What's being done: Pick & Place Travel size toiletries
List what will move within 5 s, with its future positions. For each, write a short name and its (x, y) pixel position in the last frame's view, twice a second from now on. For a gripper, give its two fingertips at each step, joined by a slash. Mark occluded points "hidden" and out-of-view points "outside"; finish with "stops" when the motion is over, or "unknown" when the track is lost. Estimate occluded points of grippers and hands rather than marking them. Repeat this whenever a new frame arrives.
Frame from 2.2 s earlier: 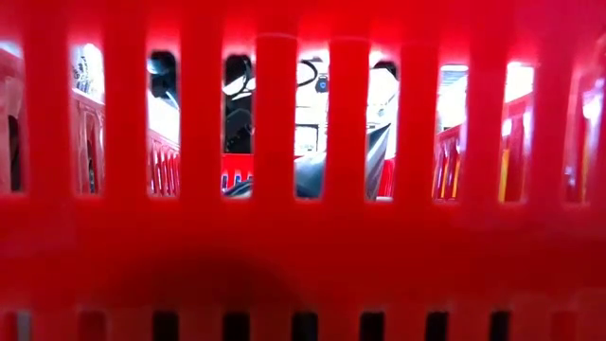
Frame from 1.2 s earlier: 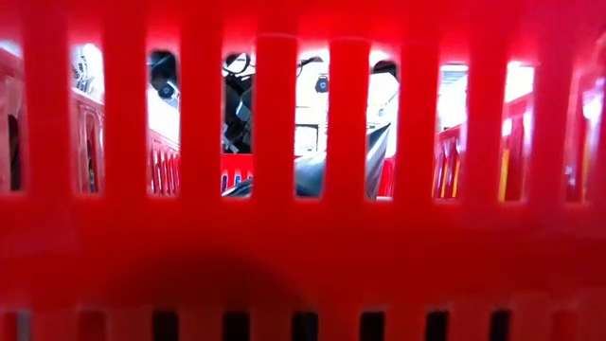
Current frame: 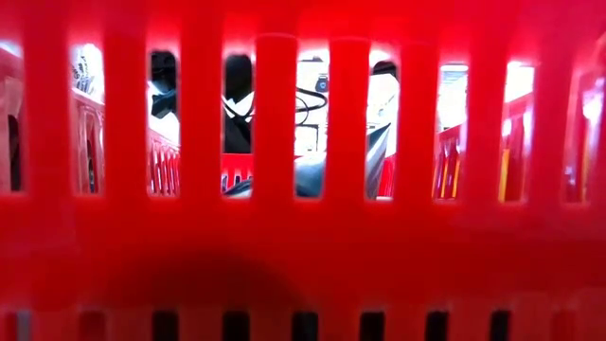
left gripper: (237, 185)/(270, 180) (237, 185)/(270, 180) (231, 185)/(263, 182) (227, 185)/(258, 182) (227, 187)/(258, 184) (228, 189)/(255, 188) (229, 188)/(248, 188) (229, 116)/(241, 116) (233, 68)/(241, 68) outside outside

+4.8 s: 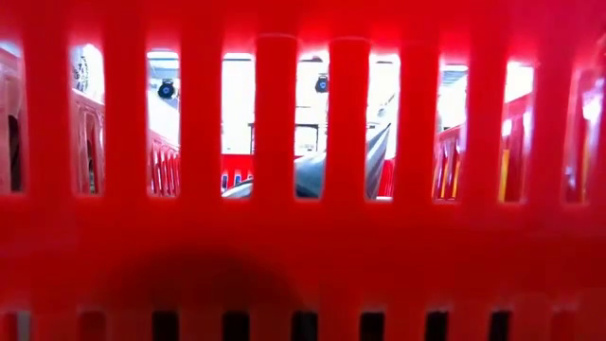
right gripper: outside outside outside outside outside outside (394, 74)/(417, 71) (377, 125)/(417, 123) (396, 142)/(440, 152) (407, 166)/(443, 169) (411, 168)/(439, 169)

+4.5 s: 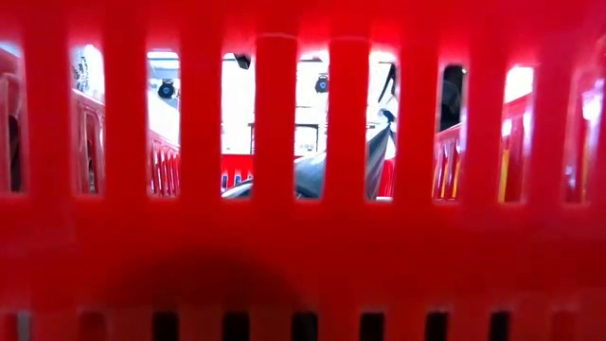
left gripper: (246, 67)/(265, 62) (246, 68)/(265, 62) (246, 68)/(265, 62) (246, 68)/(265, 63) (237, 79)/(266, 73) (223, 96)/(266, 97) (211, 120)/(264, 127) (190, 154)/(225, 152) (185, 176)/(216, 171) (186, 183)/(216, 180) (189, 188)/(216, 185)
right gripper: (407, 166)/(443, 169) (411, 168)/(439, 169) (414, 169)/(436, 170) (417, 161)/(434, 161) (378, 111)/(393, 111) (360, 87)/(374, 87) stops

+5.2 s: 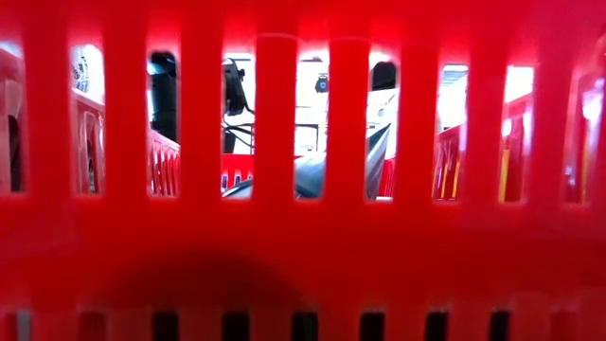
green toiletry pack: hidden hidden hidden (242, 117) hidden hidden hidden hidden hidden hidden (280, 68)
left gripper: (189, 189)/(216, 188) (193, 189)/(214, 188) (194, 185)/(213, 183) (205, 143)/(223, 150) (219, 112)/(233, 121) (228, 101)/(239, 106) (234, 94)/(242, 96) (234, 93)/(242, 95) (234, 91)/(243, 93) (236, 89)/(244, 91) (246, 97)/(261, 89)
right gripper: (360, 89)/(374, 89) (360, 89)/(374, 89) (360, 87)/(374, 87) outside outside outside outside outside (313, 68)/(372, 87) (300, 64)/(350, 82) (291, 62)/(334, 81)

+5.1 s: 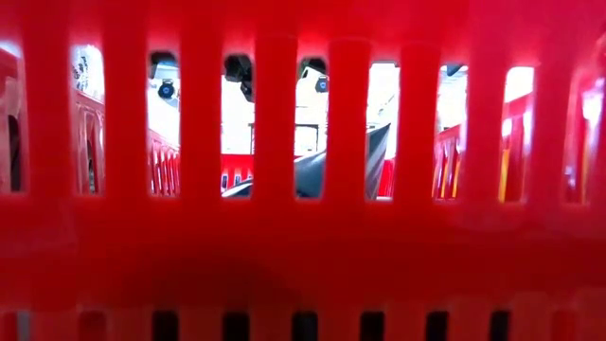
green toiletry pack: (280, 68) (280, 68) (280, 68) (280, 68) (280, 69) (323, 79) (395, 95) (453, 108) hidden hidden hidden
right gripper: (289, 62)/(331, 81) (289, 62)/(330, 79) (289, 62)/(329, 79) (289, 62)/(329, 79) (291, 62)/(326, 75) (330, 70)/(360, 78) (394, 83)/(420, 88) (445, 104)/(467, 107) (443, 149)/(465, 151) (440, 156)/(469, 156) outside

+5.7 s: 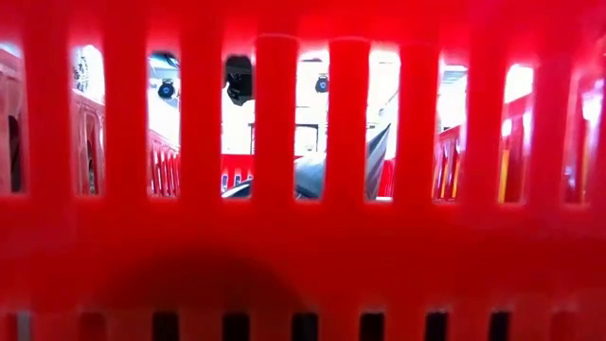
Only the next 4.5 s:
left gripper: (237, 103)/(263, 99) (239, 113)/(265, 107) (237, 117)/(267, 111) (232, 123)/(277, 117) (249, 138)/(319, 130) (270, 161)/(331, 157) (265, 169)/(311, 163) (259, 169)/(297, 162) (246, 159)/(282, 152) (252, 161)/(288, 153)

